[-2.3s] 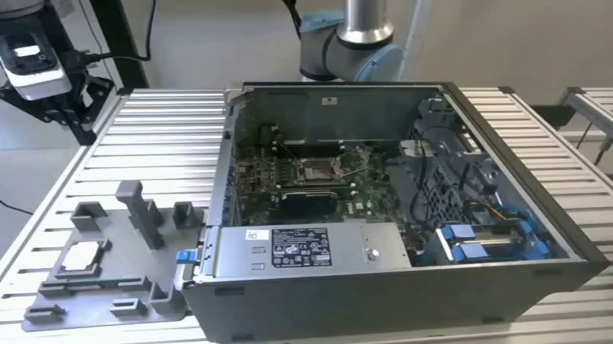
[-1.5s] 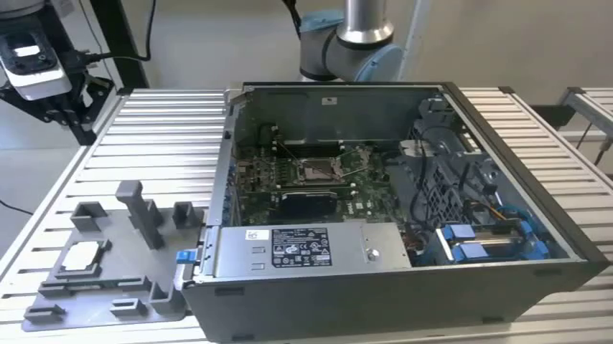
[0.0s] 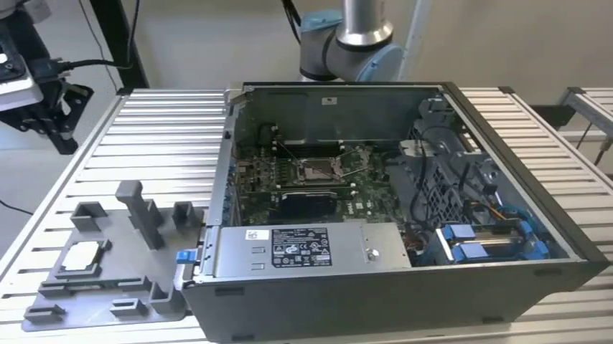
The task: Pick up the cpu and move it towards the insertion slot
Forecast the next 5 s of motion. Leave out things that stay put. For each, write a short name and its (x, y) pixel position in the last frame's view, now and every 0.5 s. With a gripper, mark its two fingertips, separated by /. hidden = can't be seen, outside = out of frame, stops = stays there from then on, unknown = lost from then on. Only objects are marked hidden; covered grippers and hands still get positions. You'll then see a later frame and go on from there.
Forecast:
gripper: (69, 146)/(69, 146) (56, 155)/(56, 155) (49, 161)/(49, 161) (49, 162)/(49, 162) (49, 162)/(49, 162) (49, 162)/(49, 162) (49, 162)/(49, 162) (52, 166)/(52, 166) (55, 170)/(55, 170) (58, 175)/(58, 175) (60, 180)/(60, 180)

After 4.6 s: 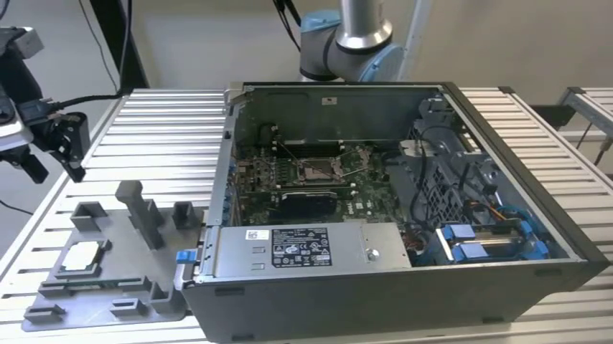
gripper: (58, 176)/(58, 176) (60, 181)/(60, 181) (60, 185)/(60, 185) (61, 190)/(61, 190) (64, 194)/(64, 194) (66, 199)/(66, 199) (67, 206)/(67, 206) (67, 215)/(67, 215) (67, 224)/(67, 224) (67, 232)/(67, 232) (69, 237)/(69, 237)

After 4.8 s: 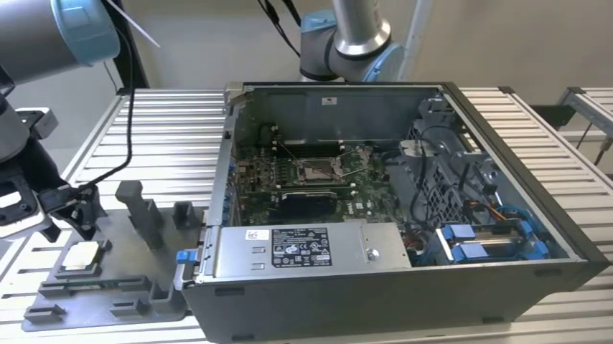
gripper: (68, 235)/(68, 235) (71, 239)/(71, 239) (72, 241)/(72, 241) (99, 235)/(37, 237) (98, 236)/(36, 239) (99, 240)/(38, 243) (100, 243)/(40, 247) (101, 247)/(40, 250) stops

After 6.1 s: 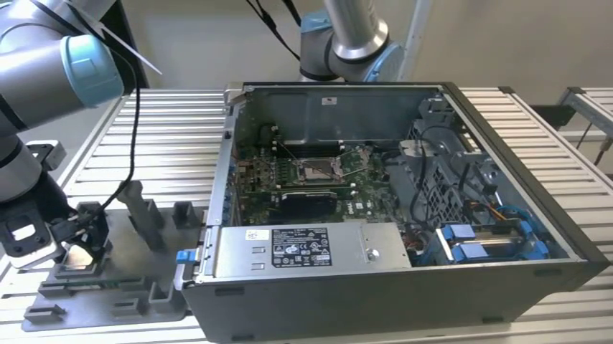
silver square CPU: (81, 255) (81, 255) (81, 255) (80, 255) (80, 255) (80, 255) (78, 254) (75, 251) (73, 248) stops
gripper: (101, 251)/(41, 255) (101, 251)/(41, 255) (101, 251)/(41, 255) (75, 257)/(75, 257) (75, 257)/(75, 257) (75, 257)/(75, 257) (75, 256)/(75, 256) (71, 252)/(71, 252) stops

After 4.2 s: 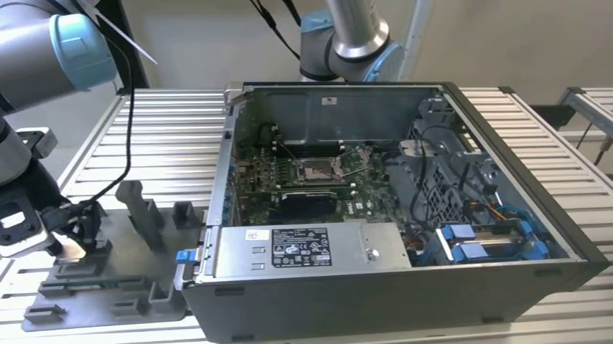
silver square CPU: (72, 247) (71, 247) (69, 246) (68, 245) (61, 238) (53, 230) (45, 221) (36, 211) (26, 200) (17, 189) (7, 177)
gripper: (69, 249)/(69, 249) (69, 249)/(69, 249) (69, 249)/(69, 249) (67, 248)/(67, 248) (61, 240)/(61, 240) (54, 231)/(54, 231) (46, 221)/(46, 221) (37, 211)/(37, 211) (29, 200)/(29, 200) (20, 189)/(20, 189) (10, 176)/(10, 176)

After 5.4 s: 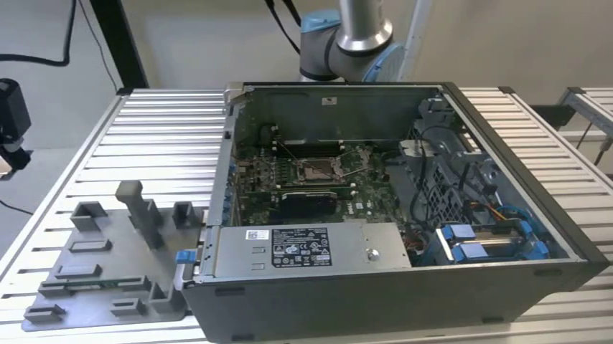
silver square CPU: (0, 168) hidden hidden hidden hidden hidden hidden hidden hidden hidden (45, 124)
gripper: (1, 165)/(1, 165) outside outside outside outside outside outside outside (18, 123)/(18, 123) (37, 123)/(37, 123) (57, 123)/(57, 123)

